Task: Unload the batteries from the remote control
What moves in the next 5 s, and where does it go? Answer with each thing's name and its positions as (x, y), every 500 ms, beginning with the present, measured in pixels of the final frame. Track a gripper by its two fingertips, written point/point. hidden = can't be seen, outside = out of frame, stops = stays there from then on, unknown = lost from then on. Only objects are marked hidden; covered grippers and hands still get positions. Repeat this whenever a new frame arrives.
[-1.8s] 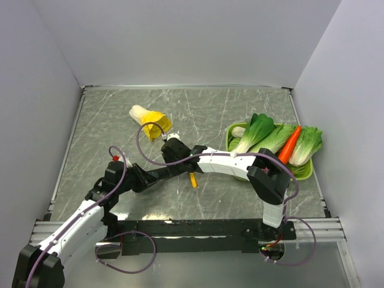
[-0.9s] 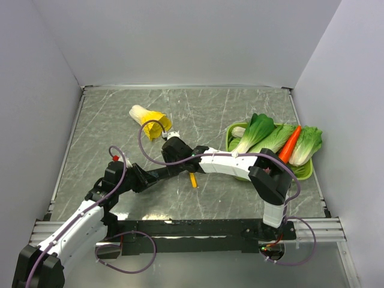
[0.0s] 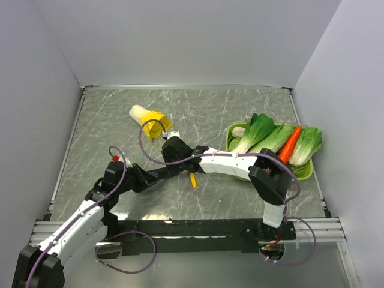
robot's right gripper: (167, 169)/(172, 168) (167, 170)/(171, 168) (166, 170)/(171, 169) (165, 170)/(169, 168) (167, 169)/(169, 168) (167, 169)/(168, 168) (168, 169)/(169, 168) (175, 168)/(176, 168) (179, 170)/(181, 169) (175, 165)/(180, 163) (167, 167)/(172, 165)

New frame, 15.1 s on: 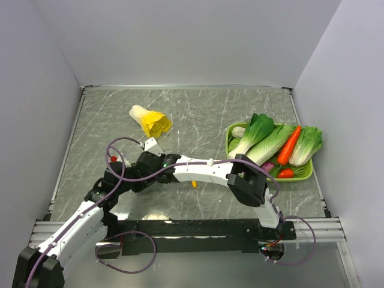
robot's right gripper: (165, 169)/(167, 168) (169, 170)/(170, 169) (167, 170)/(171, 168) (167, 166)/(172, 163) (165, 168)/(170, 165) (165, 168)/(169, 166) (165, 169)/(169, 167) (165, 169)/(169, 166) (166, 168)/(169, 166) (168, 167)/(171, 165) (175, 162)/(179, 159)

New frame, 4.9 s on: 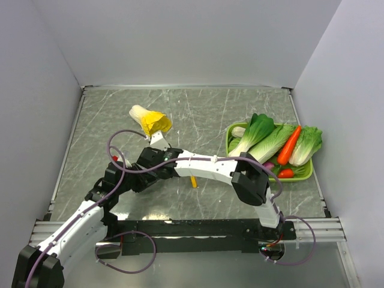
yellow-handled screwdriver: (191, 174) (191, 174) (191, 174) (191, 174) (193, 175) hidden (205, 177) (208, 180) (208, 182) (191, 177) (179, 175)
robot's left gripper: (156, 180)/(157, 179) (155, 176)/(157, 175) (153, 176)/(155, 173) (149, 189)/(155, 182) (143, 192)/(153, 179) (138, 184)/(149, 170) (146, 180)/(155, 167) (148, 177)/(158, 165) (149, 176)/(159, 165) (161, 178)/(170, 169) (176, 178)/(182, 172)
robot's right gripper: (174, 162)/(177, 160) (190, 161)/(194, 159) (192, 174)/(198, 171) (191, 179)/(197, 177) (196, 176)/(196, 176) (202, 171)/(202, 171) (201, 172)/(201, 172) (204, 184)/(212, 179) (210, 184)/(211, 184) (197, 184)/(198, 183) (182, 185)/(184, 184)

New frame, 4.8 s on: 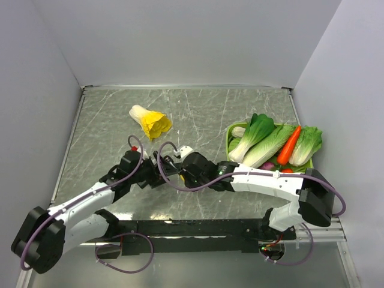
yellow-handled screwdriver: (179, 174) (178, 177) (177, 179) (177, 180) (181, 176) (189, 167) (190, 166) (189, 169) hidden hidden hidden
robot's left gripper: (169, 179)/(178, 171) (181, 173)/(182, 173) (180, 174)/(181, 173) (180, 177)/(180, 176) (177, 182)/(183, 171) (145, 157)/(154, 147) (145, 171)/(153, 164) (149, 177)/(158, 170) (147, 162)/(148, 161) (156, 160)/(156, 160) (160, 162)/(160, 162)
robot's right gripper: (187, 183)/(188, 182) (182, 186)/(186, 183) (183, 186)/(187, 181) (182, 188)/(188, 181) (184, 186)/(186, 183) (200, 173)/(202, 171) (198, 173)/(200, 171) (195, 173)/(197, 170) (179, 161)/(181, 158) stops

